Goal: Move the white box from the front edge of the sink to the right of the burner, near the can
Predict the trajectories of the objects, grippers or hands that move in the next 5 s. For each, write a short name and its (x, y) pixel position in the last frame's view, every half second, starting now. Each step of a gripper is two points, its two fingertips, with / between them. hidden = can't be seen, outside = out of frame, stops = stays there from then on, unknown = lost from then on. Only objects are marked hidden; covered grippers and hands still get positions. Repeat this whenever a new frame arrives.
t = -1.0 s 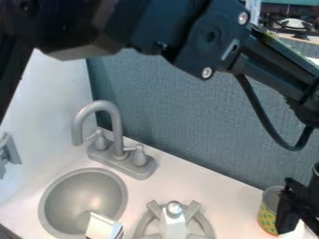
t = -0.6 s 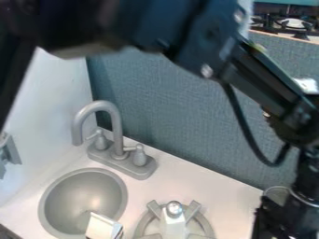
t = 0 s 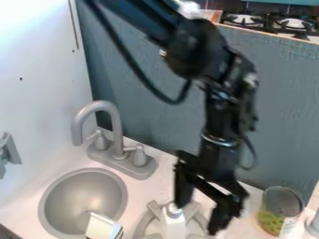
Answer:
small white box: (104, 229) (104, 229) (104, 229) (104, 229) (104, 229) (104, 229) (105, 229) (106, 229) (129, 228) (168, 229) (207, 228)
black robot gripper: (179, 207)/(212, 234) (136, 210)/(169, 234) (105, 220)/(136, 237) (93, 218)/(121, 237) (84, 212)/(111, 235) (80, 216)/(106, 237) (83, 220)/(109, 237) (89, 226)/(116, 237) (112, 225)/(141, 237) (151, 228)/(181, 237) (190, 227)/(220, 237)

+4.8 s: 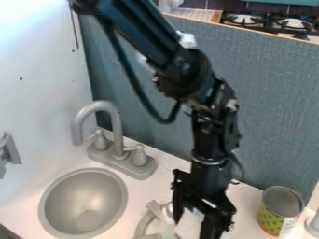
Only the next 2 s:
small white box: (194, 226) (227, 232) (235, 233) (228, 235) (221, 237)
black robot gripper: (177, 223)/(205, 237) (210, 233)/(241, 237) (217, 236)/(251, 237) (211, 237)/(246, 237) (204, 237)/(238, 237)

